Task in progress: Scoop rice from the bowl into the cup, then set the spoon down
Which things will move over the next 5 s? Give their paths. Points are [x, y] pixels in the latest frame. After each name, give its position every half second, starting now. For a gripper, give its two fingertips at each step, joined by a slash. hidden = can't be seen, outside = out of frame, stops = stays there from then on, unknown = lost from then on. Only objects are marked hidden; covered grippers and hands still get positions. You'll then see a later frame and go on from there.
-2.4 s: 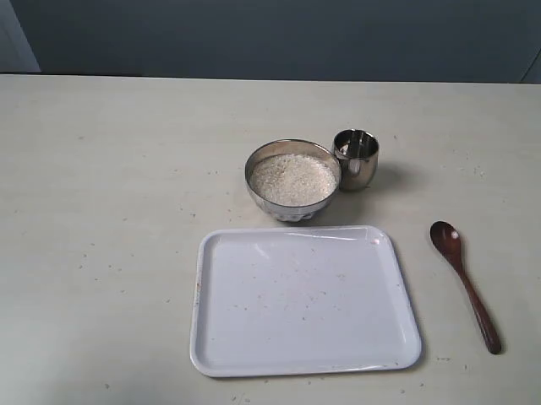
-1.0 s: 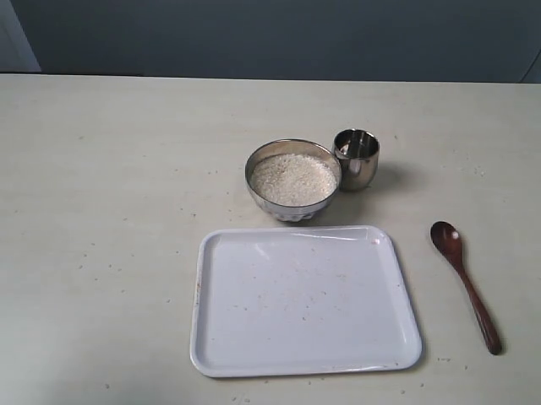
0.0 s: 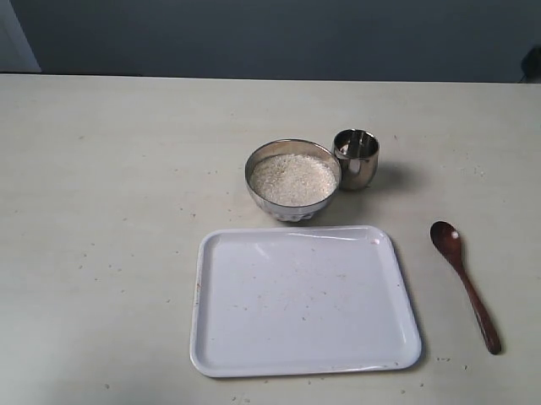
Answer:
dark wooden spoon: [466, 285] [466, 285] [466, 285] [466, 285] [469, 286] [463, 146] [416, 153] [370, 160] [340, 170] [338, 169] [335, 175]
robot's right gripper: outside [472, 318]/[512, 318] [465, 328]/[497, 328] [463, 339]/[496, 338] [475, 341]/[491, 341] [481, 203]/[496, 198] [422, 153]/[429, 139] [392, 175]/[392, 160] [390, 180]/[389, 166] [386, 182]/[384, 168] [390, 174]/[387, 160]

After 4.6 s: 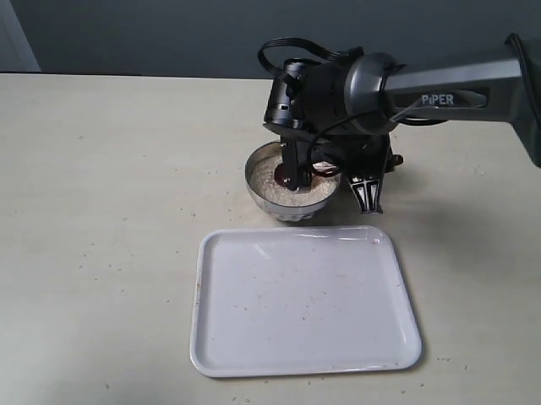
dark wooden spoon: [338, 169] [335, 176] [335, 181] [341, 181] [371, 159] [401, 138] [408, 127] [400, 122] [399, 111] stops
robot's right gripper: [388, 174]/[386, 160] [387, 179]/[384, 165] [380, 195]/[375, 181] [389, 189]/[385, 176] [420, 162]/[417, 149] [462, 156]/[461, 143] [464, 155]/[462, 141] [448, 133]/[447, 120] [449, 123]/[450, 110] [454, 128]/[456, 114] [455, 146]/[457, 133]

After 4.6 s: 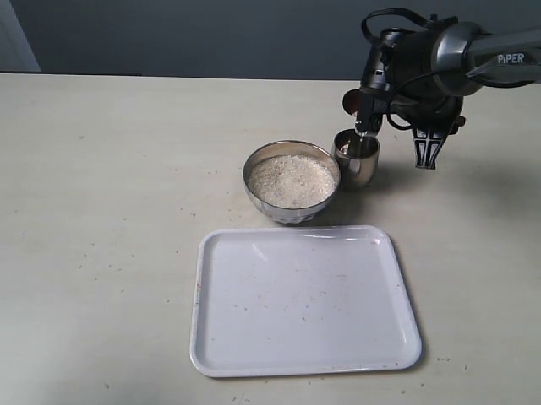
dark wooden spoon: [402, 111] [398, 113] [393, 115] [387, 118] [375, 147] [322, 176] [292, 217] [297, 262] [298, 281] [297, 292] [297, 292]
robot's right gripper: [453, 131]/[455, 117] [457, 149]/[459, 135] [443, 135]/[446, 121] [442, 128]/[445, 114] [424, 202]/[430, 189] [356, 232]/[364, 222] [309, 282]/[316, 269] [336, 327]/[343, 314] [340, 327]/[347, 312] [345, 273]/[346, 271] [408, 136]/[408, 136]

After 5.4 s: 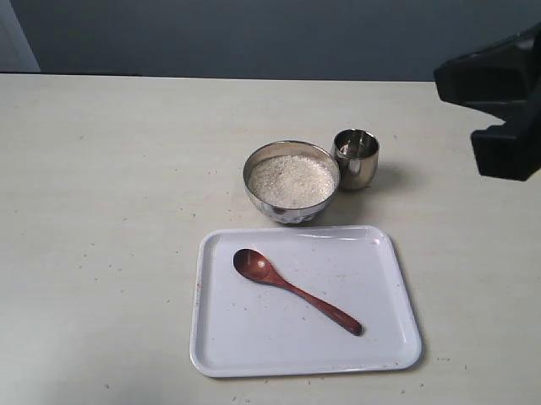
robot's right gripper: [451, 81]/[451, 81] outside outside outside outside outside outside stops

